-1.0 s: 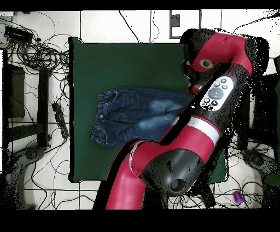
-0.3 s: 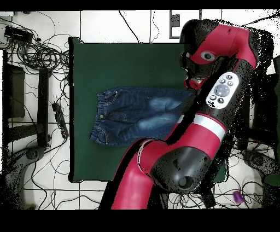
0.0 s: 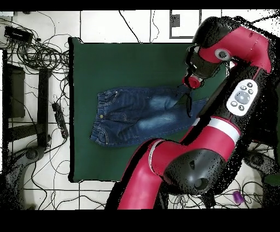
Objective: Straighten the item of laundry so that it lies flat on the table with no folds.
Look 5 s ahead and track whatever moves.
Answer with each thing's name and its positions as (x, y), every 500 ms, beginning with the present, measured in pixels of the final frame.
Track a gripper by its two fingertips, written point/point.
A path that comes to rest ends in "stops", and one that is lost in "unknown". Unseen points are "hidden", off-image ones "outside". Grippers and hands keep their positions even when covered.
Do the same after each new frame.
blue denim jeans: (144, 114) (144, 114) (146, 114) (156, 114) (179, 106) (193, 102) (191, 102) (189, 102) (186, 100) (186, 103) (185, 102)
gripper: (191, 94)/(191, 94) (182, 91)/(182, 91) (187, 95)/(187, 95) (224, 102)/(224, 102) (260, 81)/(260, 81) (261, 56)/(261, 56) (259, 59)/(259, 59) (239, 52)/(239, 52) (231, 47)/(231, 47) (243, 54)/(243, 54) (217, 53)/(214, 59)

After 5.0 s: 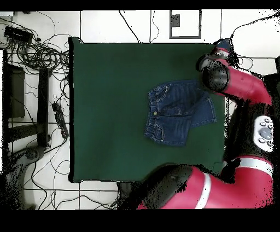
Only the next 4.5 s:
gripper: (217, 53)/(214, 59) (196, 61)/(193, 70) (206, 67)/(202, 76) (206, 74)/(201, 83) (200, 73)/(194, 81) (198, 75)/(191, 83) (190, 81)/(184, 89) (177, 91)/(172, 99) (170, 103)/(166, 110) (169, 112)/(164, 119)

